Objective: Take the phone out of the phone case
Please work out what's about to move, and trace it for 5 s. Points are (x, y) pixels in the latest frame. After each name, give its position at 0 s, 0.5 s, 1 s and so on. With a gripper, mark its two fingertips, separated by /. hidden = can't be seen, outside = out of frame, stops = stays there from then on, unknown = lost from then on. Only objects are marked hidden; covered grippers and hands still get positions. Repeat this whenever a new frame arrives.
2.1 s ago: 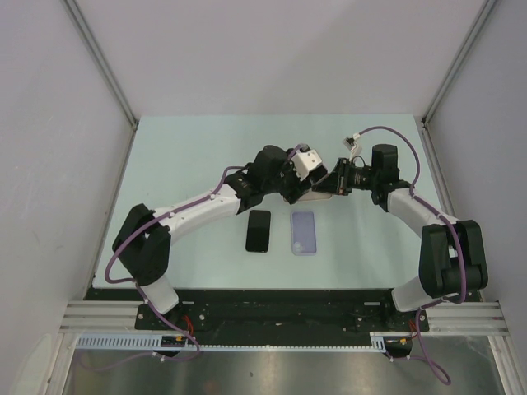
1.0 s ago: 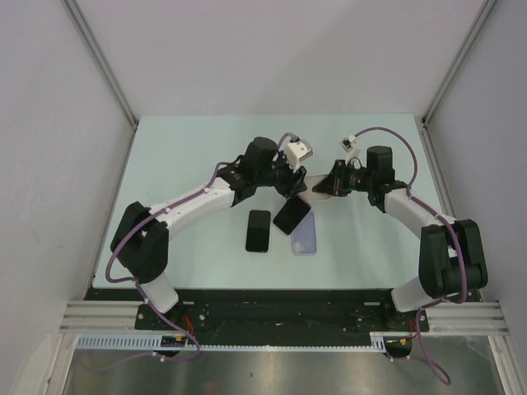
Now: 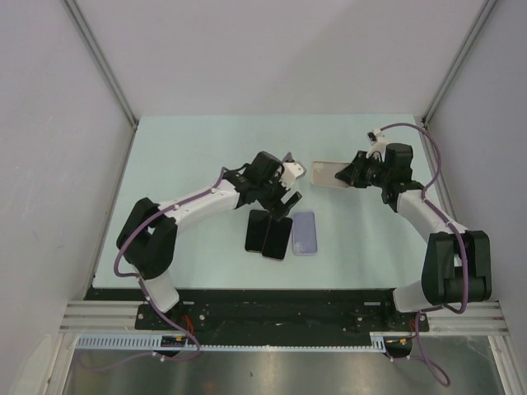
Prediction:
black phone with pink edge: (277, 238) (277, 238) (277, 238) (277, 238) (277, 238) (277, 238) (277, 237) (275, 236) (274, 235) (274, 225) (276, 224)
robot's left gripper: (270, 193)/(287, 213) (266, 223)/(284, 241) (272, 231)/(290, 250) (268, 226)/(288, 245) (268, 228)/(288, 246) (270, 231)/(289, 249) (269, 230)/(289, 248) (265, 230)/(285, 248) (263, 230)/(282, 247) (275, 229)/(280, 234) (264, 223)/(284, 241)

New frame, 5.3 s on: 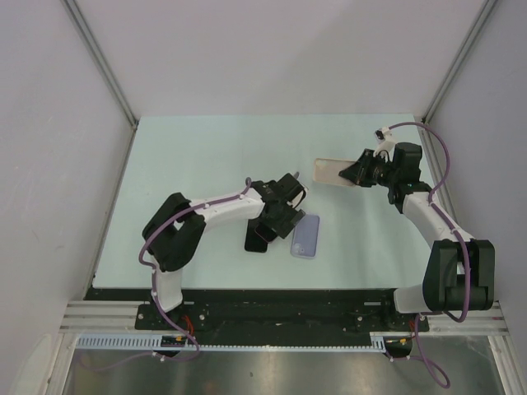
black phone with pink edge: (277, 224) (277, 224) (277, 223) (278, 221) (275, 211) (268, 187) (263, 169) (262, 162) stops
pale pink phone case: (334, 172) (334, 172) (334, 172) (334, 172) (334, 172) (334, 172) (336, 171) (339, 170) (340, 170) (336, 175) (321, 191)
robot's left gripper: (262, 216)/(282, 233) (268, 215)/(287, 232) (269, 216)/(288, 233) (271, 215)/(285, 228) (269, 211)/(284, 223) (263, 177)/(280, 184) (255, 167)/(273, 168) (254, 162)/(271, 162) (250, 160)/(274, 160) (250, 159)/(273, 159) (254, 146)/(276, 157)
robot's right gripper: (341, 173)/(342, 173) (341, 173)/(342, 173) (341, 173)/(341, 173) (341, 173)/(341, 173) (341, 173)/(341, 173) (341, 173)/(342, 173) (341, 173)/(342, 173) (345, 172)/(346, 172) (345, 171)/(346, 171) (347, 172)/(348, 172) (330, 184)/(331, 184)

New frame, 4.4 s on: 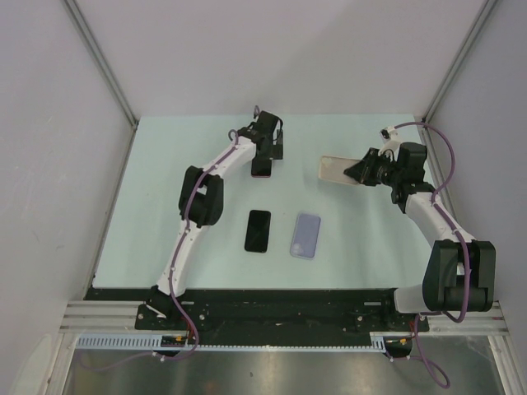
pale pink phone case: (340, 170) (325, 187) (311, 202) (308, 213) (306, 221) (306, 221) (306, 218) (307, 195) (308, 172) (308, 157) (306, 161)
robot's left gripper: (252, 158)/(275, 157) (245, 140)/(270, 148) (279, 168)/(289, 184) (300, 195)/(300, 213) (303, 206)/(303, 218) (303, 213)/(303, 213) (304, 208)/(304, 208) (306, 165)/(306, 165) (299, 160)/(299, 160) (299, 156)/(300, 156) (290, 155)/(308, 151)
robot's right gripper: (346, 171)/(347, 171) (338, 180)/(339, 180) (317, 201)/(317, 200) (313, 210)/(313, 210) (311, 217)/(311, 216) (311, 218)/(311, 217) (320, 205)/(327, 196) (338, 183)/(351, 177) (319, 185)/(335, 177) stops

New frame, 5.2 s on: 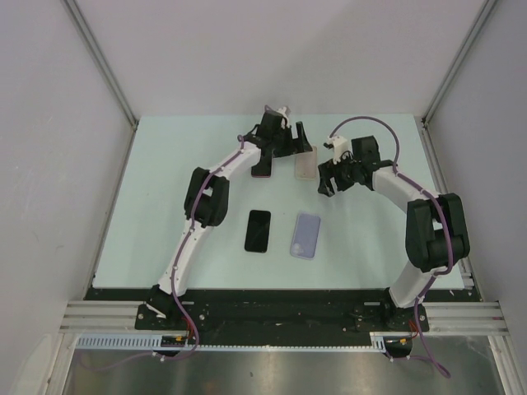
robot's left gripper: (291, 154)/(311, 150) (274, 126)/(294, 126) (229, 144)/(253, 148) (220, 154)/(245, 158) (221, 156)/(245, 161) (221, 159)/(245, 163) (221, 159)/(245, 164) (219, 159)/(243, 163) (187, 158)/(215, 168) (152, 173)/(181, 181) (156, 184)/(184, 194)
robot's right gripper: (319, 191)/(334, 181) (314, 211)/(325, 200) (317, 220)/(324, 213) (317, 221)/(320, 218) (318, 217)/(320, 215) (316, 215)/(319, 212) (315, 214)/(318, 212) (312, 210)/(323, 200) (343, 190)/(365, 175) (393, 189)/(425, 181) (401, 193)/(435, 190)

